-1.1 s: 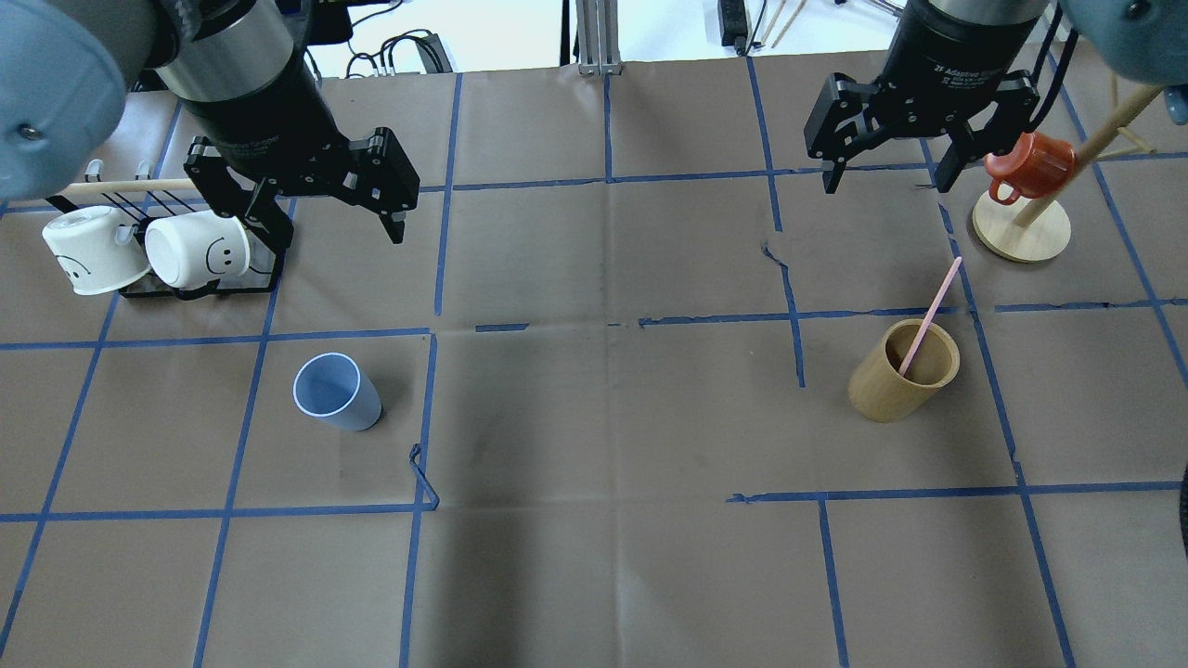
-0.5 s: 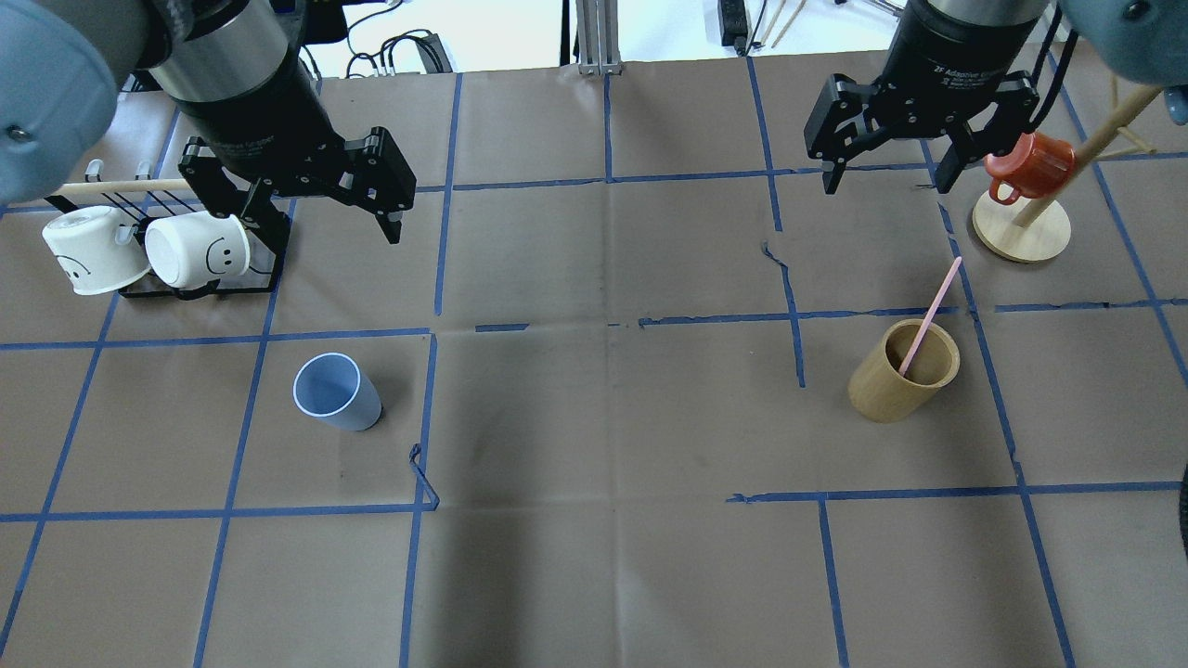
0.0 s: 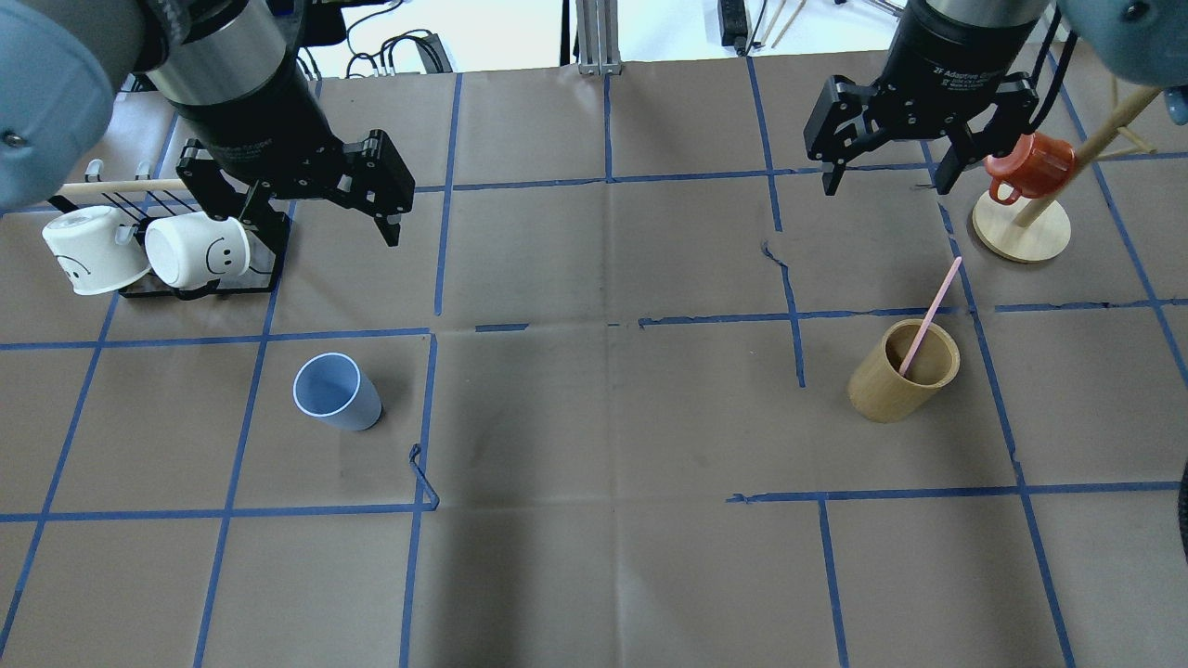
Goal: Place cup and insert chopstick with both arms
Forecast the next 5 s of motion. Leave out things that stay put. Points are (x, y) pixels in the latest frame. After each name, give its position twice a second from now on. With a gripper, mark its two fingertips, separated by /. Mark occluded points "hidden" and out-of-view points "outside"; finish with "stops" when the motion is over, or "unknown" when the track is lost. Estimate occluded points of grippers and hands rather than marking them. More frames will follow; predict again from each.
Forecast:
light blue cup: (338, 392) (338, 392) (338, 392) (338, 392) (338, 391) (339, 386) (378, 358) (504, 300) (606, 291) (611, 301) (611, 301)
pink chopstick: (924, 328) (924, 328) (924, 328) (924, 328) (924, 328) (926, 331) (932, 329) (947, 298) (967, 248) (928, 232) (894, 231)
robot's left gripper: (288, 242)/(390, 238) (295, 268)/(389, 269) (326, 350)/(401, 352) (334, 387)/(390, 390) (359, 390)/(372, 391) (365, 387)/(368, 387) (383, 364)/(387, 364) (543, 280)/(546, 279) (627, 279)/(630, 278) (625, 293)/(634, 291) (583, 271)/(641, 259)
robot's right gripper: (831, 188)/(934, 189) (883, 179)/(986, 177) (955, 178)/(1052, 177) (920, 238)/(1007, 240) (906, 279)/(988, 283) (921, 282)/(965, 284) (940, 278)/(946, 279) (966, 223)/(972, 224) (987, 157)/(994, 157) (937, 132)/(944, 132) (897, 131)/(904, 131)

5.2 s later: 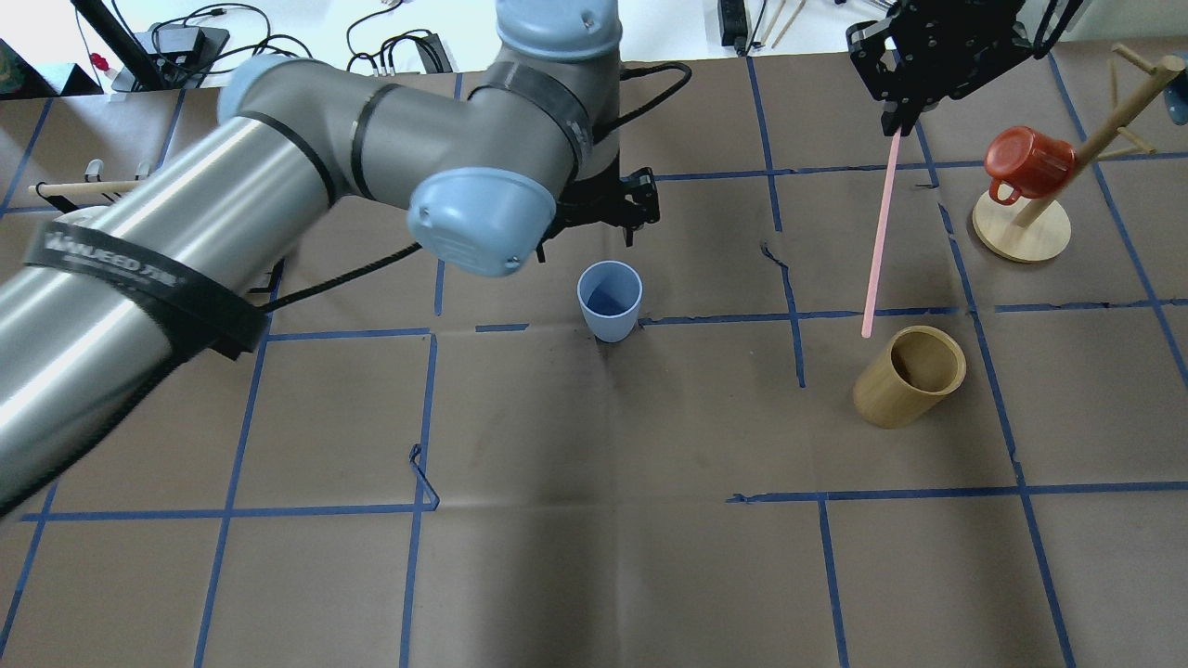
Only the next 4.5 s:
pink chopstick: (882, 230) (788, 187) (672, 169) (620, 195) (619, 225) (619, 247) (622, 256) stops
robot's left gripper: (543, 254)/(620, 239) (363, 233)/(462, 224) (280, 247)/(383, 244) (263, 248)/(365, 244) stops
robot's right gripper: (890, 129)/(897, 129) (819, 89)/(825, 89) (661, 74)/(666, 74) (624, 113)/(629, 114) (624, 149)/(629, 150) (625, 178)/(633, 179) (605, 149)/(656, 155) (665, 111)/(754, 123) (822, 123)/(929, 135) (838, 190)/(943, 203)

